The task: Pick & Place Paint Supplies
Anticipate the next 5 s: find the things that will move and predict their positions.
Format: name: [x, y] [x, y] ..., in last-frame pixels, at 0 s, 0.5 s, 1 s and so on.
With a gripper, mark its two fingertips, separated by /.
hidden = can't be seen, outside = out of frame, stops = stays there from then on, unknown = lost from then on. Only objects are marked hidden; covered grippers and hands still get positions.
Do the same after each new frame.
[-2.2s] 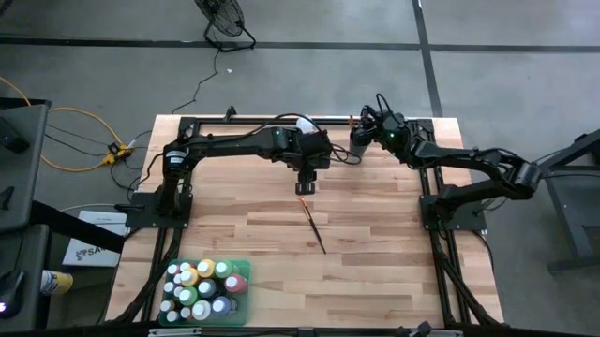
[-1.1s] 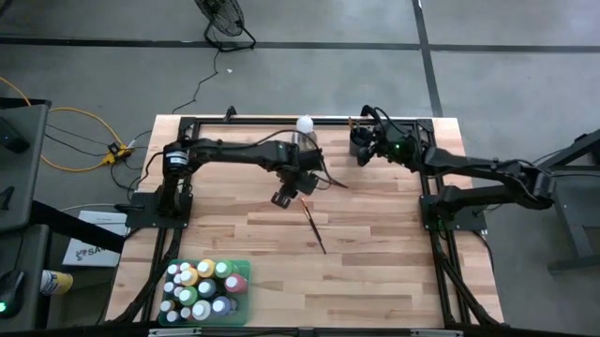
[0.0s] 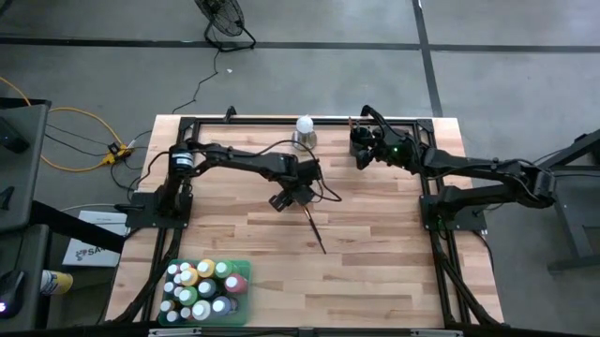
paintbrush with wide orange bristles: [310, 219] [310, 219] [311, 219] [314, 217] [317, 214] [320, 207] [328, 198] [343, 195] [347, 190] stops
robot's left gripper: [307, 191]/[297, 200] [306, 194]/[296, 202] [301, 201]/[296, 205] [296, 205]/[295, 206] [296, 206]/[296, 206] [300, 196]/[300, 196] [312, 180]/[312, 180] [330, 175]/[330, 175] [340, 168]/[340, 168] stops
robot's right gripper: [352, 144]/[360, 139] [352, 144]/[360, 140] [352, 145]/[360, 140] [352, 145]/[359, 141] [350, 148]/[357, 144] [347, 155]/[353, 151] [345, 169]/[348, 167] [348, 178]/[348, 176] [347, 185]/[346, 181] [346, 177]/[345, 173] [343, 178]/[342, 175]

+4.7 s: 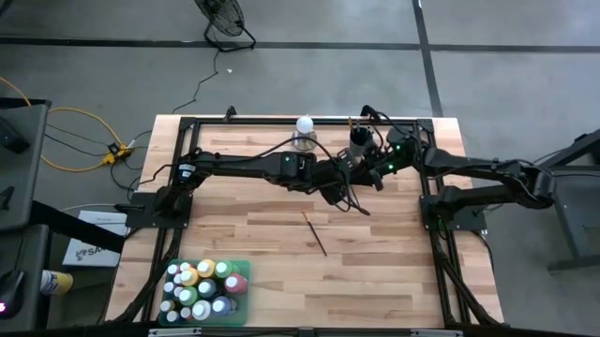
paintbrush with wide orange bristles: [350, 186] [349, 186] [349, 187] [355, 160] [364, 130] [366, 126] [366, 129] [367, 134] stops
robot's left gripper: [342, 168]/[342, 168] [342, 168]/[342, 168] [343, 168]/[343, 168] [332, 157]/[330, 163] [319, 174]/[319, 181] [317, 176]/[317, 182] [316, 176]/[317, 183] [315, 184]/[314, 191] [311, 205]/[306, 210] [308, 208]/[300, 215] [304, 212]/[299, 216]
robot's right gripper: [344, 179]/[344, 175] [343, 177]/[342, 175] [343, 177]/[343, 177] [345, 153]/[345, 153] [369, 113]/[369, 113] [367, 109]/[367, 109] [364, 112]/[367, 110] [361, 122]/[371, 118] [367, 132]/[377, 126] stops

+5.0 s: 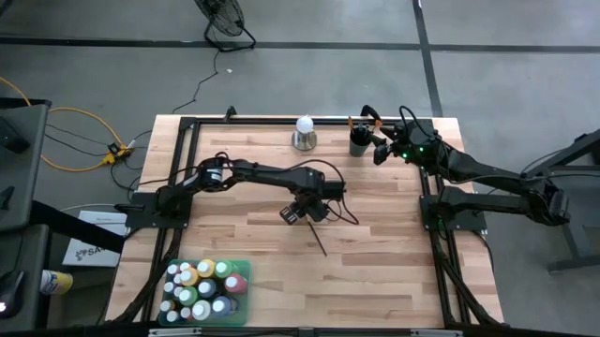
thin black paintbrush: [315, 234] [315, 234] [319, 231] [325, 222] [336, 207] [346, 193] [352, 191] [355, 190] [354, 189] [354, 188] [358, 177]
robot's left gripper: [304, 212]/[299, 216] [300, 217]/[300, 217] [301, 215]/[301, 215] [311, 202]/[311, 202] [319, 181]/[319, 181] [336, 169]/[336, 169] [343, 166]/[343, 166] [344, 165]/[344, 165] [344, 165]/[344, 165] [345, 166]/[344, 167] [336, 157]/[333, 166]
robot's right gripper: [369, 134]/[379, 129] [369, 135]/[379, 129] [367, 138]/[376, 133] [365, 141]/[373, 137] [360, 160]/[363, 156] [356, 172]/[357, 170] [350, 183]/[350, 181] [343, 183]/[343, 180] [343, 181]/[343, 181] [342, 180]/[342, 179] [342, 176]/[342, 175]

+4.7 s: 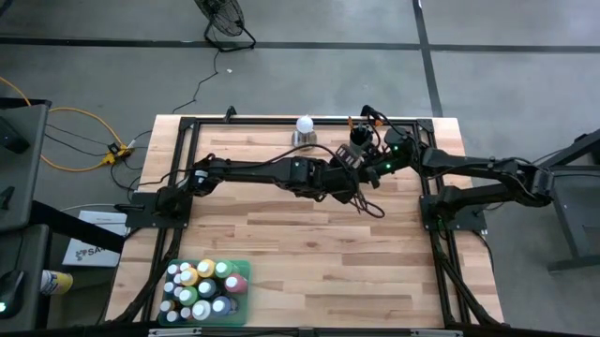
thin black paintbrush: [353, 188] [360, 169] [367, 149] [374, 130] [377, 121] [365, 123] [362, 131] stops
robot's left gripper: [346, 164]/[342, 169] [323, 152]/[322, 161] [311, 157]/[312, 166] [315, 179]/[317, 187] [304, 175]/[307, 183] [281, 164]/[284, 171] [261, 168]/[264, 175] [247, 169]/[249, 176] [233, 170]/[235, 177] [228, 171]/[230, 178] [227, 172]/[229, 179]
robot's right gripper: [342, 179]/[342, 178] [341, 171]/[342, 171] [352, 135]/[352, 135] [378, 114]/[378, 114] [384, 100]/[384, 99] [365, 107]/[365, 107] [365, 116]/[368, 115] [352, 131]/[359, 129] [352, 161]/[354, 157] [370, 174]/[367, 168] [384, 173]/[381, 166]

